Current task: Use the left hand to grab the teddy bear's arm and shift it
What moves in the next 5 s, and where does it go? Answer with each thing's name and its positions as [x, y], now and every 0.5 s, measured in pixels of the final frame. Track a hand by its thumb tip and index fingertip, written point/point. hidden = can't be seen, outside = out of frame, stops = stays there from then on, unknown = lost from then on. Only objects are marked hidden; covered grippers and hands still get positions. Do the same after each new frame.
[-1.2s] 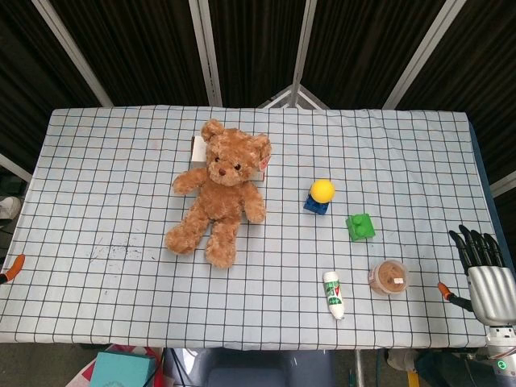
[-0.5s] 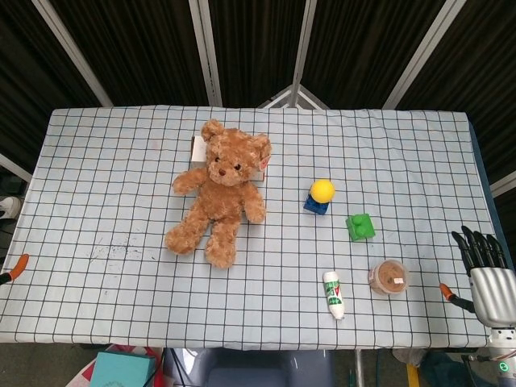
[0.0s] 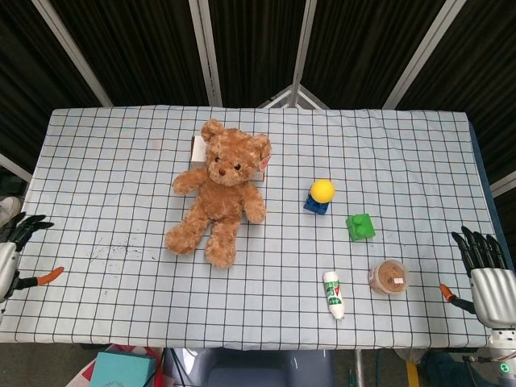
left robot hand: [64, 268]/[54, 224] [131, 236]/[127, 184] [152, 196]/[147, 164] [166, 194]/[158, 167] [181, 198]/[175, 172] [191, 199]/[184, 171] [198, 199]/[189, 170] [196, 193]/[189, 173] [190, 188]/[183, 173] [187, 191]/[180, 177] [187, 193]/[180, 179]

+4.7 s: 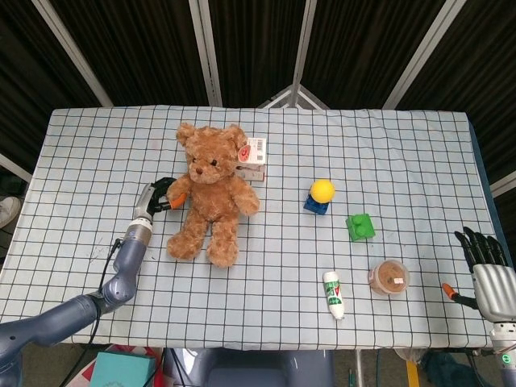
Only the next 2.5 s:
left robot hand: [185, 194]/[178, 181] [189, 193]/[181, 178] [189, 189]/[182, 175] [188, 197]/[178, 174] [154, 212]/[140, 179] [102, 226]/[86, 189]

